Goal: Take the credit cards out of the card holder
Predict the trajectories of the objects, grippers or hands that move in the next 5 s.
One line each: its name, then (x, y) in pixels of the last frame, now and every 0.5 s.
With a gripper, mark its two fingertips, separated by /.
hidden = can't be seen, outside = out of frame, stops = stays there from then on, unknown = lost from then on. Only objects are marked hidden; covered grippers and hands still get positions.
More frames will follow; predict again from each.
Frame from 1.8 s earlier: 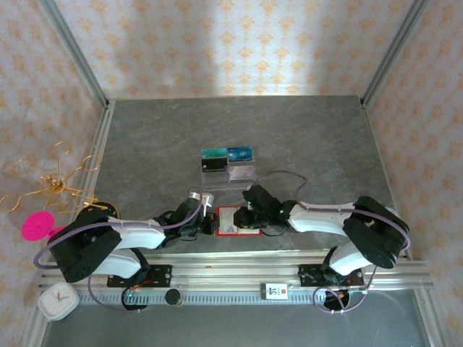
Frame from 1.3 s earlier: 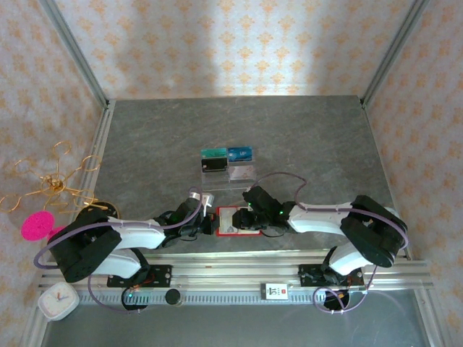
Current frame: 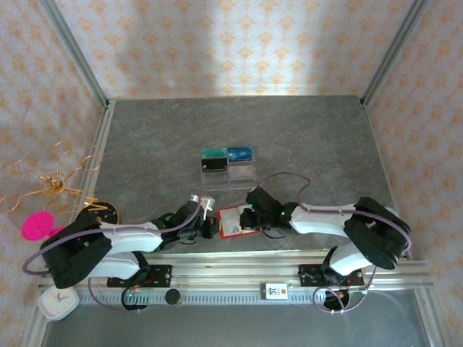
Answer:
white credit card: (233, 220) (234, 220) (234, 220) (234, 220) (234, 220) (237, 220) (243, 219) (246, 204) (239, 173) (225, 154) (216, 159)
robot's left gripper: (220, 224)/(220, 224) (221, 222)/(221, 222) (227, 222)/(228, 223) (228, 224)/(228, 224) (230, 223)/(230, 223) (230, 223)/(230, 223) (230, 223)/(230, 223) (229, 223)/(229, 223) (219, 216)/(231, 218) (196, 198)/(218, 198) (181, 187)/(205, 185)
robot's right gripper: (242, 221)/(242, 221) (244, 220)/(244, 220) (243, 218)/(245, 218) (243, 221)/(246, 221) (242, 222)/(246, 222) (244, 222)/(244, 222) (251, 222)/(251, 222) (257, 210)/(257, 210) (253, 167)/(253, 167) (235, 149)/(235, 149) (224, 165)/(224, 165)

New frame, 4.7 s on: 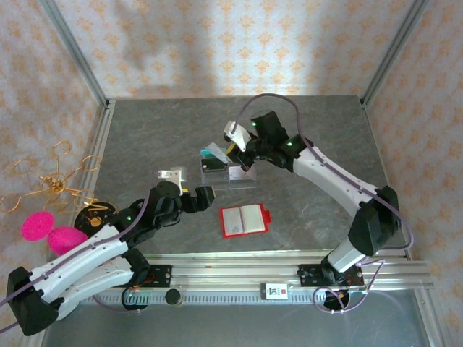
white credit card: (217, 153) (216, 165) (216, 173) stops
robot's left gripper: (187, 190)/(210, 189) (177, 183)/(202, 179) (175, 181)/(200, 177) (176, 181)/(201, 177) (174, 181)/(200, 176) (176, 180)/(201, 175) (176, 182)/(199, 177) (185, 199)/(204, 194) (190, 201)/(208, 196) (199, 205)/(210, 203) (214, 214)/(216, 214)
robot's right gripper: (228, 154)/(228, 154) (225, 169)/(225, 169) (223, 172)/(223, 172) (222, 169)/(222, 169) (221, 168)/(221, 168) (221, 170)/(221, 164) (207, 165)/(209, 157) (226, 210)/(233, 205) (227, 227)/(235, 221) (228, 222)/(228, 222) (225, 221)/(225, 221)

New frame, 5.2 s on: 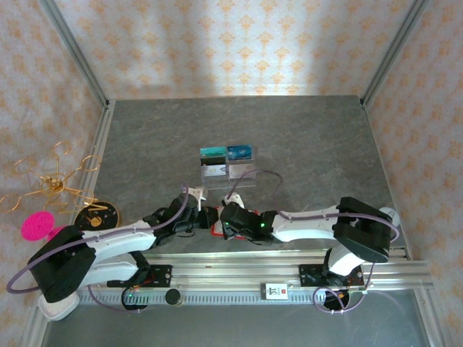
robot's left gripper: (217, 213)/(219, 213) (226, 217)/(229, 217) (241, 223)/(242, 223) (238, 229)/(240, 230) (220, 216)/(222, 217) (216, 222)/(217, 222) (217, 226)/(217, 226) stops
robot's right gripper: (226, 221)/(226, 221) (234, 215)/(240, 213) (250, 212)/(252, 211) (245, 209)/(245, 209) (246, 218)/(246, 218) (243, 215)/(247, 214) (227, 218)/(232, 218) (231, 218)/(236, 218) (232, 218)/(235, 218) (235, 219)/(235, 219) (243, 221)/(243, 221)

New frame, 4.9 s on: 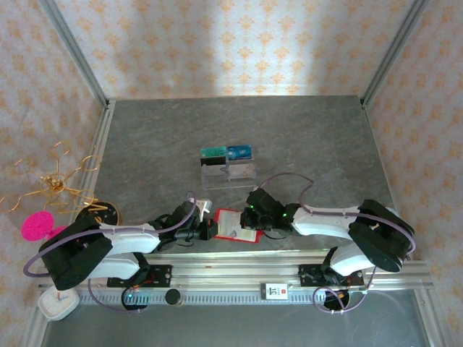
red card holder: (239, 226) (238, 226) (239, 226) (249, 220) stops
white credit card: (234, 225) (234, 225) (236, 225) (247, 220) (250, 223) (237, 188) (220, 169) (207, 155) (211, 164) (213, 169) (213, 171)
robot's left gripper: (219, 228)/(219, 228) (224, 220)/(225, 220) (230, 226)/(230, 226) (231, 227)/(231, 227) (230, 218)/(232, 219) (209, 201)/(223, 202) (196, 199)/(217, 199) (184, 189)/(207, 188) (174, 185)/(196, 182) stops
robot's right gripper: (242, 220)/(242, 220) (244, 221)/(244, 221) (239, 223)/(244, 223) (251, 217)/(252, 217) (251, 220)/(251, 220) (239, 186)/(239, 186) (222, 162)/(222, 162) (213, 156)/(213, 156) (214, 163)/(214, 163) (215, 167)/(215, 167) (215, 167)/(215, 167)

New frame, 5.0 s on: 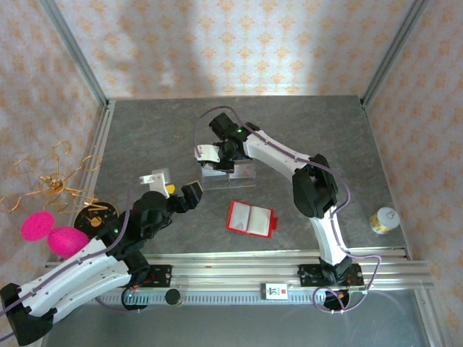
white credit card: (213, 171) (212, 173) (213, 172) (213, 172) (214, 172) (216, 171) (217, 171) (221, 168) (222, 167) (220, 171) (220, 171)
robot's left gripper: (174, 185)/(197, 183) (174, 187)/(197, 184) (173, 187)/(196, 183) (188, 193)/(196, 192) (195, 182)/(198, 182) (199, 178)/(199, 178) (202, 173)/(202, 172) (205, 168)/(206, 168) (205, 166)/(208, 166) (198, 160)/(208, 159) (192, 184)/(203, 182)
robot's right gripper: (215, 167)/(215, 167) (214, 174)/(214, 167) (200, 161)/(203, 152) (213, 149)/(217, 147) (237, 160)/(238, 160) (240, 155)/(242, 155) (240, 157)/(242, 157) (239, 158)/(240, 158) (237, 159)/(241, 158) (233, 161)/(240, 160) (235, 207)/(244, 205)

